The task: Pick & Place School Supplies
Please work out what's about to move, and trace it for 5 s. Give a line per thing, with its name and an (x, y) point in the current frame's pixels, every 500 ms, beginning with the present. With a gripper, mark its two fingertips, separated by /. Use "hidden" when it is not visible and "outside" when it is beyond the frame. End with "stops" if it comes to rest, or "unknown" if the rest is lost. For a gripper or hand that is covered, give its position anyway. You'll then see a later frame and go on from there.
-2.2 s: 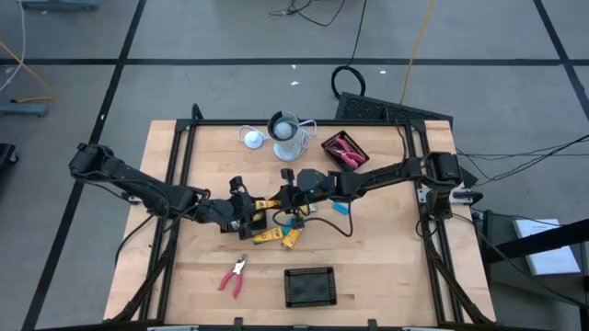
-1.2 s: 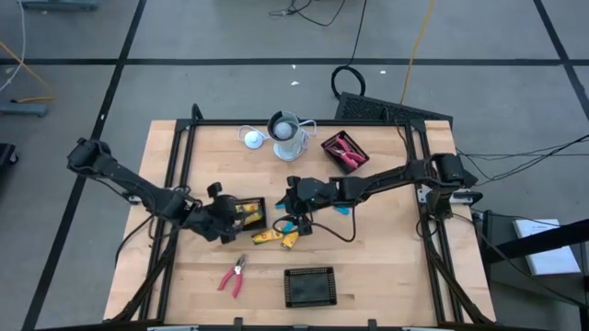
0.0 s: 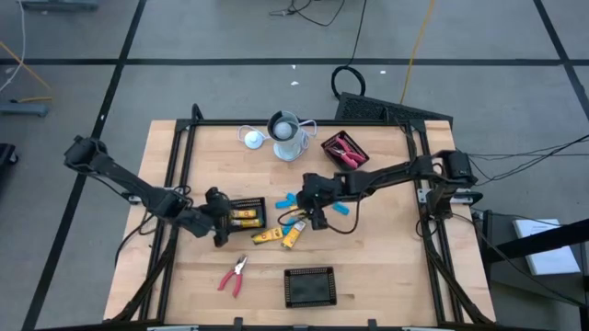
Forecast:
yellow glue pack: (300, 210) (300, 210) (300, 210) (300, 212) (297, 210) (284, 206) (263, 211) (252, 218) (251, 219) stops
robot's left gripper: (238, 206)/(242, 225) (240, 194)/(245, 211) stops
robot's right gripper: (299, 213)/(297, 201) (312, 211)/(311, 200) (309, 215)/(307, 204) (306, 214)/(306, 211) (306, 213)/(306, 210) (286, 205)/(286, 202) (268, 211)/(267, 208) (260, 217)/(259, 214) (258, 217)/(257, 212) (259, 219)/(255, 209) (268, 214)/(264, 201)

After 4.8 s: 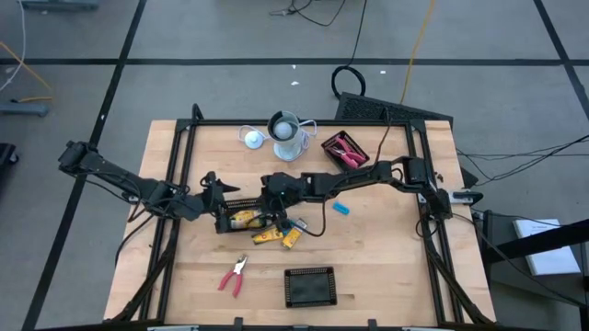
yellow glue pack: (294, 234) (294, 234) (294, 234) (293, 234) (293, 232) (291, 229) (280, 216) (265, 203) (257, 203) (254, 202) (252, 203)
robot's left gripper: (240, 189)/(245, 207) (243, 195)/(246, 213) (243, 197)/(246, 215) (244, 196)/(247, 214) (244, 195)/(247, 213) (243, 195)/(247, 213) (244, 195)/(247, 213) (246, 196)/(249, 214) (254, 194)/(258, 212) (256, 193)/(259, 208) (257, 199)/(258, 201)
robot's right gripper: (259, 217)/(255, 203) (289, 222)/(285, 210) (299, 238)/(293, 225) (303, 235)/(298, 223) (300, 227)/(300, 226) (303, 230)/(303, 228) (288, 212)/(288, 211) (273, 202)/(273, 201) (267, 201)/(267, 200) stops

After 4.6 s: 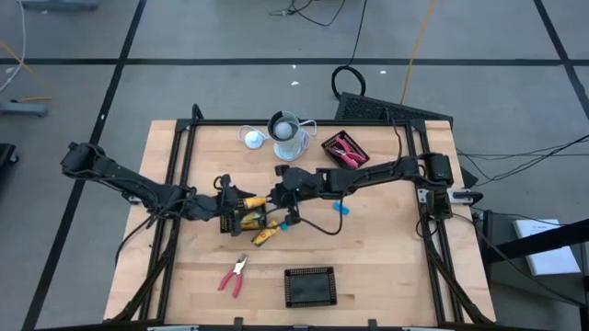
yellow glue pack: (253, 202) (252, 203) (251, 204) (250, 204) (239, 212) stops
robot's left gripper: (256, 195)/(259, 206) (257, 199)/(258, 201) (256, 201)/(256, 203) (246, 204)/(246, 206) (235, 210)/(235, 212) (237, 210)/(240, 221) (236, 196)/(241, 214) (238, 188)/(244, 206) (240, 184)/(246, 203) stops
robot's right gripper: (267, 201)/(267, 200) (267, 201)/(267, 200) (268, 204)/(267, 199) (279, 209)/(277, 197) (292, 213)/(291, 201) (291, 215)/(290, 203) (289, 231)/(286, 219) (281, 240)/(276, 226) (278, 240)/(274, 226) (277, 240)/(273, 227) (278, 241)/(276, 238)

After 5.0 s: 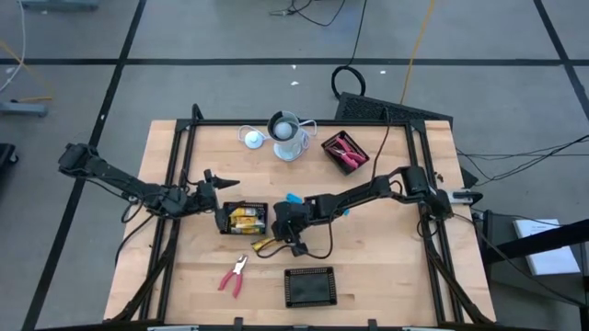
yellow glue pack: (266, 242) (266, 243) (266, 245) (254, 221) (248, 222) (246, 219) stops
robot's left gripper: (240, 182)/(246, 201) (240, 182)/(246, 201) (240, 183)/(246, 202) (241, 184)/(246, 203) (241, 184)/(246, 203) (241, 184)/(246, 203) (241, 184)/(246, 203) (241, 184)/(246, 203) (243, 190)/(246, 209) (245, 193)/(247, 213) (262, 198)/(264, 219)
robot's right gripper: (278, 241)/(276, 238) (281, 246)/(280, 245) (276, 242)/(275, 241) (263, 214)/(263, 213) (259, 218)/(258, 217) (255, 217)/(255, 215) (256, 219)/(254, 212) (262, 221)/(259, 211) (287, 213)/(285, 203) (328, 204)/(329, 195) (338, 211)/(340, 202)

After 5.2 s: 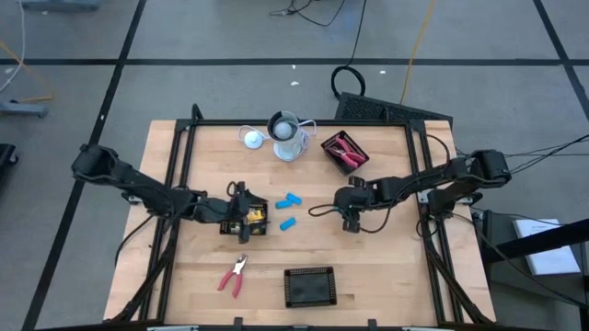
blue eraser: hidden hidden hidden hidden (330, 226) (320, 257) (317, 279) (309, 285) (306, 284) stops
robot's right gripper: (340, 211)/(341, 201) (341, 213)/(343, 204) (341, 216)/(342, 207) (338, 215)/(339, 213) (329, 227)/(330, 224) (320, 258)/(320, 255) (318, 281)/(317, 279) (316, 288)/(313, 277) (302, 260)/(299, 246) (301, 213)/(301, 200) (298, 206)/(298, 194)

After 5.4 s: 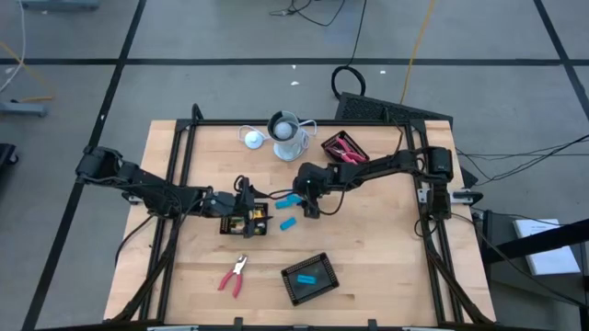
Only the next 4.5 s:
blue eraser: (294, 199) (295, 199) (296, 200) (300, 204) (288, 265) stops
robot's right gripper: (296, 204)/(296, 192) (295, 204)/(295, 193) (295, 201)/(295, 199) (301, 204)/(301, 202) (313, 249)/(313, 248) (301, 222)/(301, 222) (297, 228)/(294, 215) (293, 229)/(290, 216) (291, 229)/(289, 221) (291, 226)/(290, 223)

